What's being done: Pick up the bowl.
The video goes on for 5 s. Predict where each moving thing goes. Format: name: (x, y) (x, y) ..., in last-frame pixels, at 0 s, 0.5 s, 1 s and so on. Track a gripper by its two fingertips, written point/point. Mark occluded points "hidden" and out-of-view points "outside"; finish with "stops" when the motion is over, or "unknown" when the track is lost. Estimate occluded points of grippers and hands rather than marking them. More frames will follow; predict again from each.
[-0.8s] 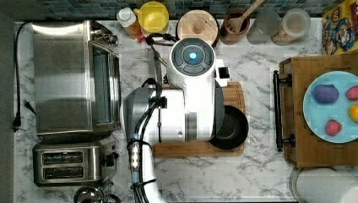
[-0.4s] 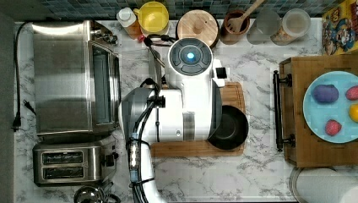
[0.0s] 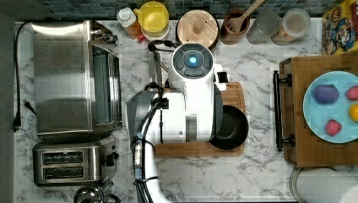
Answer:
gripper: (192, 99)/(188, 96) (210, 118)/(207, 114) (247, 134)/(238, 122) (262, 146)/(254, 133) (260, 144)/(251, 133) (258, 148)/(247, 137) (257, 145)/(247, 134) (250, 147)/(242, 138) (251, 141)/(248, 136) (250, 141)/(247, 137) (246, 141)/(243, 138)

